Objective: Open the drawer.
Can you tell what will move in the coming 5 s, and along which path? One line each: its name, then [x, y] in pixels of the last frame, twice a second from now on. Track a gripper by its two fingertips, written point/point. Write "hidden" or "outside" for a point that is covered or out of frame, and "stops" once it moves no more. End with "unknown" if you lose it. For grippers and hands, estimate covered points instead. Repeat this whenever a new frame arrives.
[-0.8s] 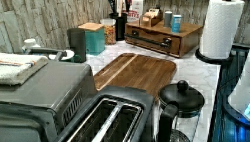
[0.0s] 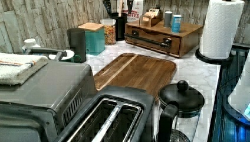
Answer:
black robot gripper: [110, 12]/[129, 9] [114, 19]/[131, 15] [120, 25]/[136, 20] [128, 31]/[141, 25] [130, 33]/[143, 28] [131, 35]/[143, 29] [131, 37]/[144, 31] [134, 42]/[146, 36] [138, 51]/[150, 44] [137, 50]/[148, 44] [134, 50]/[146, 44]

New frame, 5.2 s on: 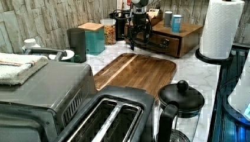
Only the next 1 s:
wooden drawer with black handle: [159, 38] [154, 40] [149, 42]
black robot gripper: [132, 51]/[145, 44] [127, 54]/[139, 47] [119, 58]/[132, 51]

